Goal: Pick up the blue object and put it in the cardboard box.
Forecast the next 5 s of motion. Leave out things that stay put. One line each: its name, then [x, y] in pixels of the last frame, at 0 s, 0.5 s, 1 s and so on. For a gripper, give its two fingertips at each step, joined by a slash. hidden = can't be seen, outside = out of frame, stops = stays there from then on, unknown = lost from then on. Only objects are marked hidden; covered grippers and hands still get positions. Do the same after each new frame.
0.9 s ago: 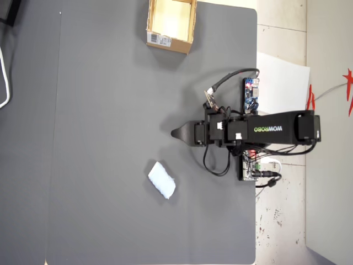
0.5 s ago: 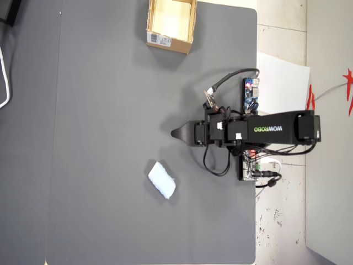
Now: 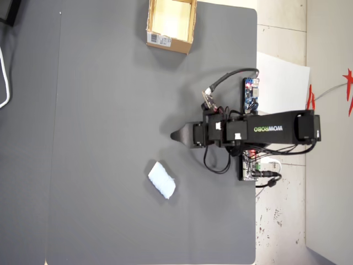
light blue sponge: [162, 180] [162, 180] [162, 180] [162, 180] [163, 179] [164, 150] [165, 114] [166, 70] [167, 31] [170, 21] [175, 24]
black robot gripper: [170, 136]/[174, 136] [162, 153]/[172, 151] [154, 170]/[171, 165] [154, 180]/[170, 172] [159, 185]/[171, 176] [158, 154]/[169, 150] [157, 114]/[166, 118] [158, 64]/[165, 77] [165, 17]/[168, 38] [165, 11]/[168, 33] [160, 24]/[164, 46]

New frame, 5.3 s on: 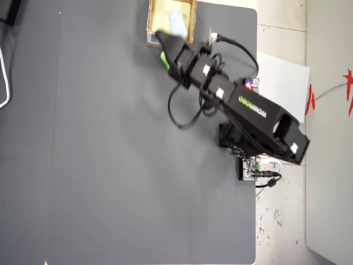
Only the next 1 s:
black robot gripper: [156, 33]/[162, 54] [162, 78]/[167, 89] [167, 123]/[171, 125]

